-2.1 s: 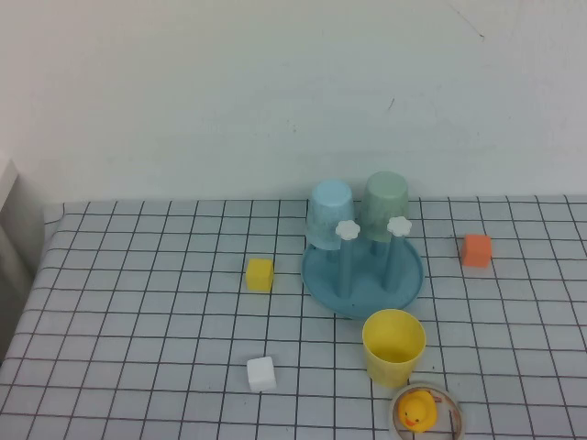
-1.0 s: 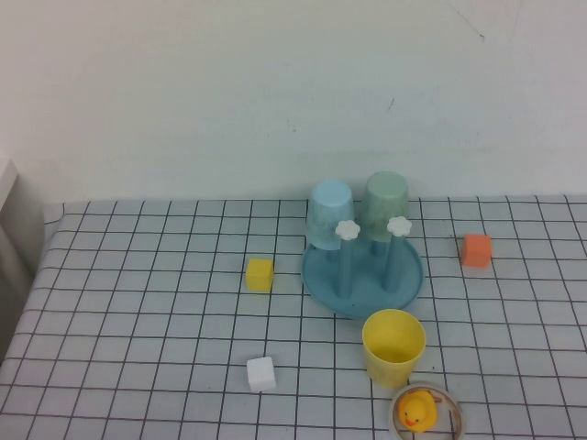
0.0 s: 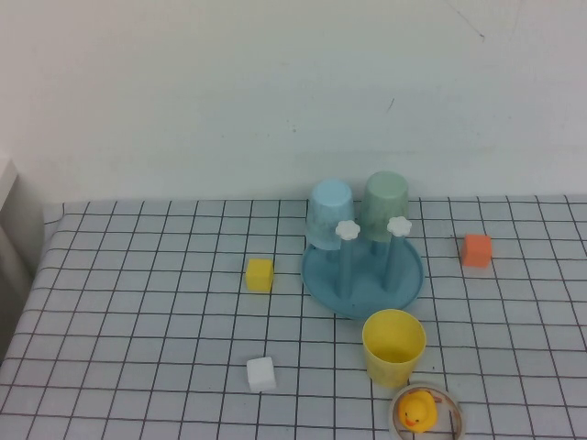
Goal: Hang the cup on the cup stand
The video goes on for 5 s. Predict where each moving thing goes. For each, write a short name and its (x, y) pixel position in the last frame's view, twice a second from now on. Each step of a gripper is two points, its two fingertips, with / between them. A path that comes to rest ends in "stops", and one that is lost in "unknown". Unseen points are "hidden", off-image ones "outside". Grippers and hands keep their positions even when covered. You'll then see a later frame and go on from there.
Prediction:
yellow cup: (393, 346) (393, 346) (393, 346) (393, 346) (393, 346) (393, 355) (373, 274) (295, 143) (229, 161) (147, 221) (84, 264)
robot's left gripper: outside outside outside outside outside outside outside outside (10, 212)/(14, 201) (97, 247)/(31, 176) (99, 243)/(46, 183)
robot's right gripper: outside outside outside (452, 333)/(452, 333) (393, 327)/(410, 301) (408, 342)/(413, 331) (398, 264)/(399, 263) (338, 75)/(338, 74) (269, 126)/(269, 124) (186, 174)/(186, 171) (112, 196)/(112, 193)

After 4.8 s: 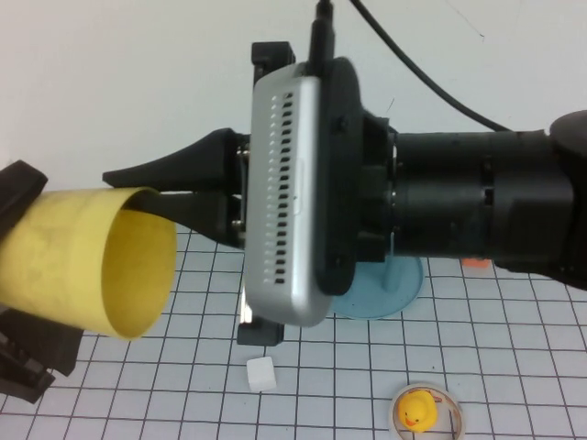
yellow cup: (83, 260) (87, 268) (52, 199) (159, 134) (332, 174) (354, 207) (354, 229) (351, 250) stops
robot's left gripper: (105, 248)/(40, 176) (96, 243)/(58, 191) (27, 173)/(21, 131) (144, 90)/(188, 111) (318, 138)/(354, 163) (346, 173)/(379, 196) (338, 198)/(370, 221) (305, 170)/(339, 197) outside (50, 100)/(50, 100) (33, 295)/(33, 295)
robot's right gripper: (116, 191)/(116, 188) (111, 206)/(112, 190) (193, 215)/(217, 132) (496, 231)/(503, 221) (574, 333)/(574, 333) (572, 346)/(572, 346) (577, 343)/(577, 343) (576, 343)/(576, 343) (544, 279)/(544, 279) outside outside

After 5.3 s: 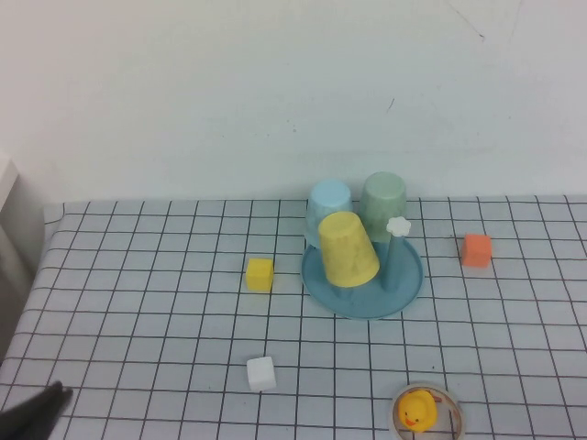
robot's left gripper: (61, 380)/(61, 381) (64, 390)/(65, 390) (35, 389)/(35, 389) outside outside stops

